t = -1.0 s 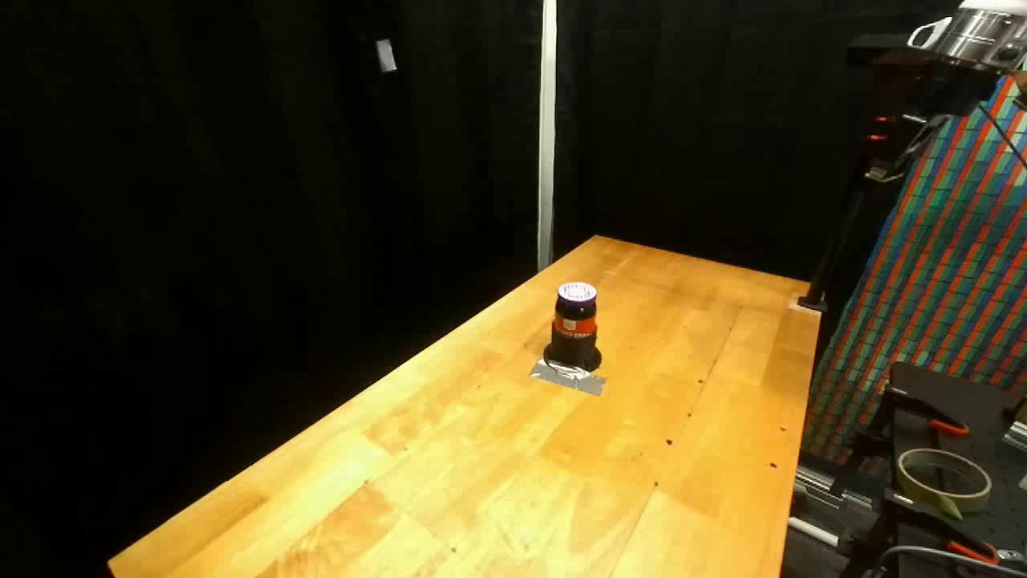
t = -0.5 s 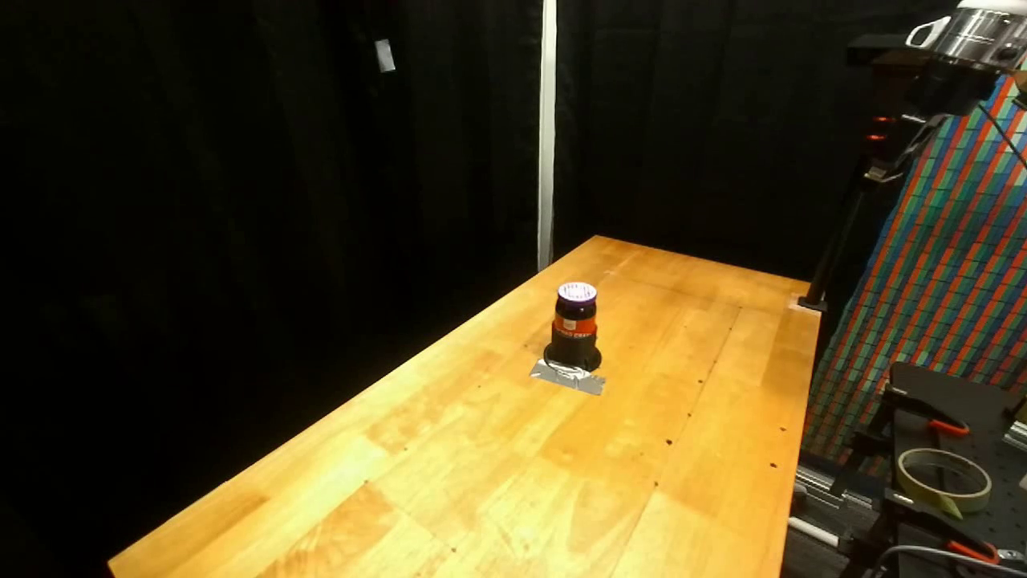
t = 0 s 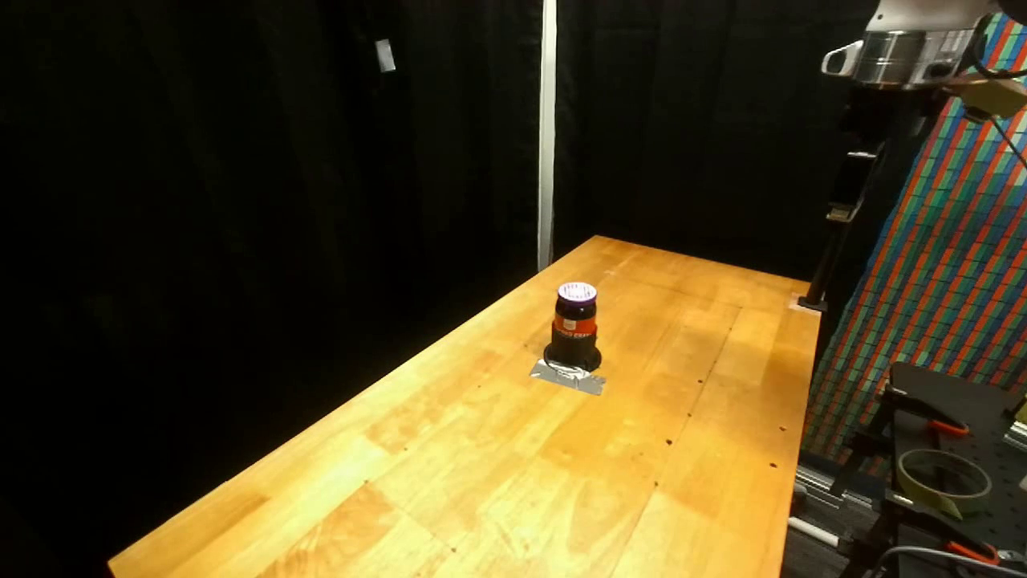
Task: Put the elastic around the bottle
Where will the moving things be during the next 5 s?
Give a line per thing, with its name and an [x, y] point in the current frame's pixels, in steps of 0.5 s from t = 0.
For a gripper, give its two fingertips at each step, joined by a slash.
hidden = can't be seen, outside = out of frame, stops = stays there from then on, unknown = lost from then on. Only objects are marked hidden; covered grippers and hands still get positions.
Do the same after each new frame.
thin elastic band: [838, 217] [727, 251] [631, 274] [576, 292] [560, 295] [564, 306] [570, 308] [579, 305] stops
gripper: [846, 210]/[833, 231] [744, 242]/[729, 268] [634, 265]/[616, 291] [586, 282]/[565, 308] [574, 274]/[551, 297] [574, 288]/[554, 313] [580, 295]/[560, 318] [600, 298]/[581, 318] [617, 303]/[601, 321] [617, 317]/[610, 326] [612, 312]/[612, 312]

